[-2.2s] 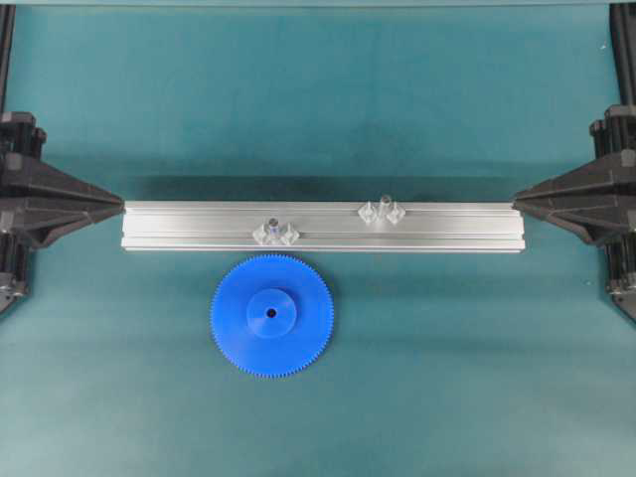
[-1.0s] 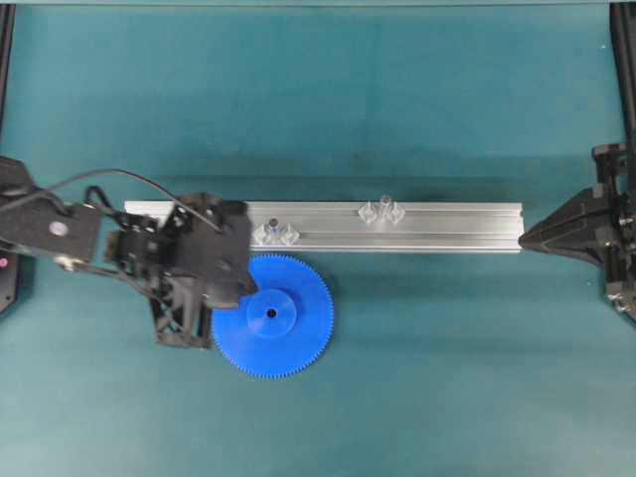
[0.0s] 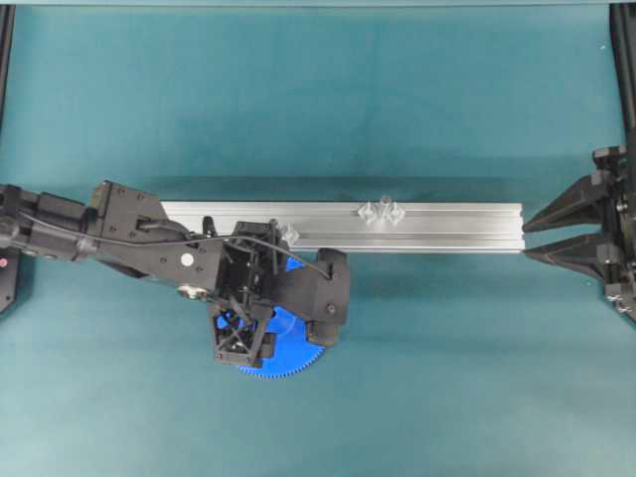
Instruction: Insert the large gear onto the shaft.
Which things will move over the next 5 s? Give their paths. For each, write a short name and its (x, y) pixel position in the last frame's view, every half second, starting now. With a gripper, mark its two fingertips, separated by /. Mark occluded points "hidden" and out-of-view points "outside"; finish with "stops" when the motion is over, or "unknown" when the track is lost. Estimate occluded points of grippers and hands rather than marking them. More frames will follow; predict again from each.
large blue gear: (271, 315) (271, 315) (271, 315) (271, 315) (271, 315) (271, 315) (271, 315) (271, 327) (290, 323) (337, 269) (379, 213)
left gripper: (275, 277)/(265, 331) (277, 280)/(267, 338) (277, 281)/(268, 338) (276, 283)/(268, 339) (275, 286)/(268, 339) (275, 291)/(268, 337) (274, 291)/(268, 337) (276, 302)/(266, 347) (297, 299)/(284, 343) (346, 245)/(330, 289) (391, 189)/(371, 231)
right gripper: (522, 228)/(523, 252) (525, 228)/(526, 251) (524, 228)/(525, 253) (523, 229)/(524, 253) (524, 228)/(525, 253) (528, 228)/(529, 253) (529, 228)/(531, 253) (533, 228)/(535, 253) (536, 228)/(538, 253) (541, 227)/(543, 253) (547, 223)/(549, 250)

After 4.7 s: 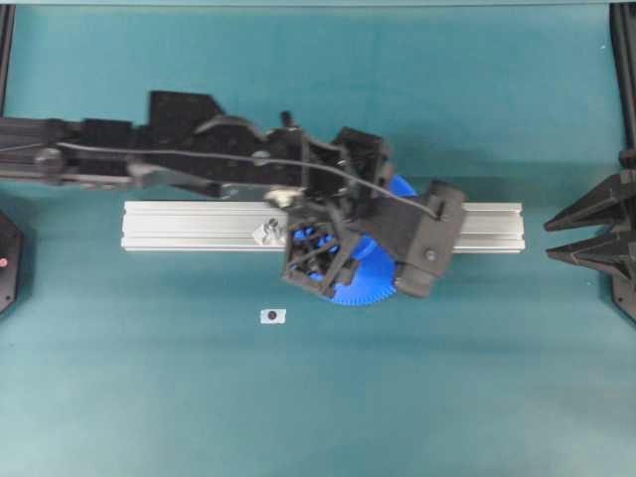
large blue gear: (360, 240) (391, 198) (396, 191) (390, 198) (381, 203) stops
left gripper: (370, 215)/(353, 258) (404, 174)/(382, 216) (408, 167)/(387, 208) (403, 172)/(383, 213) (393, 175)/(375, 217) (394, 176)/(373, 217) (395, 176)/(374, 218) (394, 175)/(375, 217) (393, 174)/(377, 217) stops

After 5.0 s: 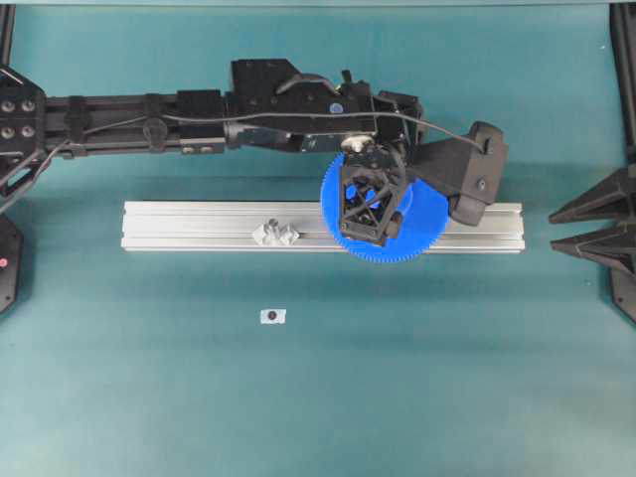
left gripper: (393, 170)/(381, 215) (389, 174)/(380, 225) (396, 170)/(388, 233) (393, 164)/(387, 236) (357, 173)/(355, 246) (297, 200)/(296, 268) (238, 214)/(235, 275) (181, 212)/(176, 272) (134, 225)/(129, 271) (113, 226)/(108, 270) (101, 229)/(97, 270)
right gripper: (549, 218)/(550, 244) (549, 218)/(550, 244) (549, 218)/(551, 244) (552, 218)/(554, 244) (555, 217)/(558, 243) (560, 215)/(562, 241) (570, 216)/(572, 241) (576, 217)/(578, 242) (568, 222)/(569, 247) stops

